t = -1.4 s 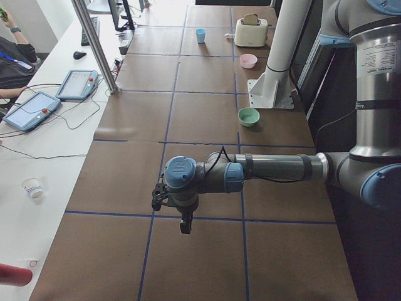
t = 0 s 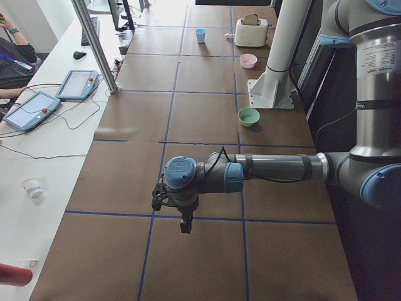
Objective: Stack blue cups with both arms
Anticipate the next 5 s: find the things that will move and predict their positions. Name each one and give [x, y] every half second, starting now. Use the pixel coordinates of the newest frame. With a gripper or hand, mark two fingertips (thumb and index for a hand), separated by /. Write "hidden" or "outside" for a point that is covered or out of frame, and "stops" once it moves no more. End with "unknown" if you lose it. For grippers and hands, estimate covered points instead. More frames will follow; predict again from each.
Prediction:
light blue cup: hidden hidden hidden [189, 170] [189, 169] [188, 165] [188, 162] [188, 154] [187, 112] [196, 83] [197, 85]
hand on the right: [24, 88]/[27, 89] [24, 88]/[27, 89] [24, 88]/[27, 89] [24, 88]/[27, 89] [24, 86]/[27, 88] [21, 76]/[23, 78] [17, 66]/[20, 69] [14, 57]/[18, 61] outside outside outside
robot's left gripper: [189, 228]/[193, 205] [189, 211]/[191, 189] [192, 188]/[192, 169] [191, 185]/[191, 168] [189, 184]/[190, 167] [192, 184]/[193, 168] [193, 179]/[193, 171] [189, 160]/[189, 160] [189, 115]/[189, 115] [198, 86]/[198, 85] [199, 88]/[199, 88]

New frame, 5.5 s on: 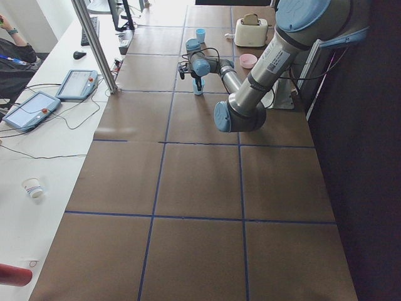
light blue cup: [200, 36] [200, 36] [200, 36] hidden hidden hidden hidden hidden hidden hidden [192, 30]
robot's left gripper: [200, 90]/[200, 90] [201, 93]/[200, 89] [200, 92]/[198, 82] [200, 89]/[197, 78] [204, 95]/[203, 82] [207, 98]/[205, 85] [207, 99]/[205, 86] [207, 99]/[206, 85] [207, 99]/[206, 85] [209, 100]/[208, 86] [207, 111]/[207, 98]
robot's right gripper: outside outside outside [197, 2]/outside [197, 14]/[199, 10] [199, 24]/[201, 20] [201, 31]/[202, 27] [201, 33]/[203, 28] [201, 33]/[202, 31] [200, 31]/[200, 31] [195, 27]/[195, 26]

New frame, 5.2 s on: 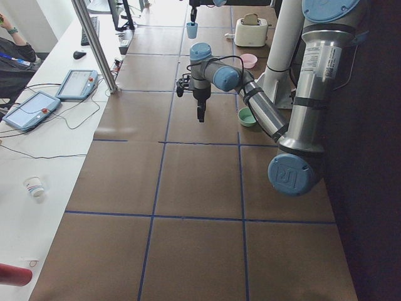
light blue cup: [192, 30] [192, 46] [197, 60] [198, 71] [198, 78] [198, 83] stops
robot's left gripper: [202, 121]/[204, 107] [184, 145]/[189, 130] [169, 170]/[176, 154] [166, 180]/[173, 163] [166, 181]/[173, 164] [166, 181]/[173, 164] [165, 185]/[173, 167] [163, 195]/[171, 176] [167, 213]/[173, 191] [173, 221]/[178, 198] [177, 223]/[182, 201]
robot's right gripper: [192, 27]/[192, 27] [193, 44]/[194, 43] [199, 59]/[199, 59] [198, 65]/[198, 65] [198, 66]/[198, 66] [197, 67]/[199, 63] [191, 57]/[194, 51] [187, 35]/[188, 28] [188, 14]/[186, 7] [193, 3]/outside outside

